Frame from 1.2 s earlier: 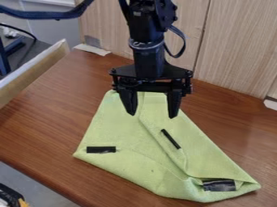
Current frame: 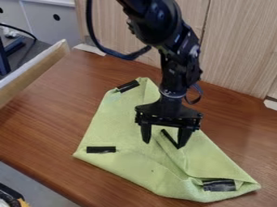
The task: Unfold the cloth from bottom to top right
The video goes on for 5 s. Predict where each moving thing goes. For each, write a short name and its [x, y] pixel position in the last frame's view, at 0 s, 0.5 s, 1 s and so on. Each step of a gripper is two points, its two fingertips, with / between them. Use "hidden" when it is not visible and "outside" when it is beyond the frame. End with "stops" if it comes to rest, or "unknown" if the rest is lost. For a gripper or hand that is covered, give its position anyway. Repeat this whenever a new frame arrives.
green cloth with black tape: [158, 147] [158, 147] [158, 147] [156, 148] [155, 148] [162, 144] [169, 143] stops
black robot gripper: [147, 143]/[180, 147] [158, 146]/[191, 150] [166, 148]/[181, 151] [167, 147]/[172, 149] [178, 131]/[183, 133] [213, 115]/[218, 117] [234, 120]/[239, 122] [234, 128]/[239, 131] [227, 131]/[250, 136] [217, 122]/[245, 128] [208, 113]/[241, 119]

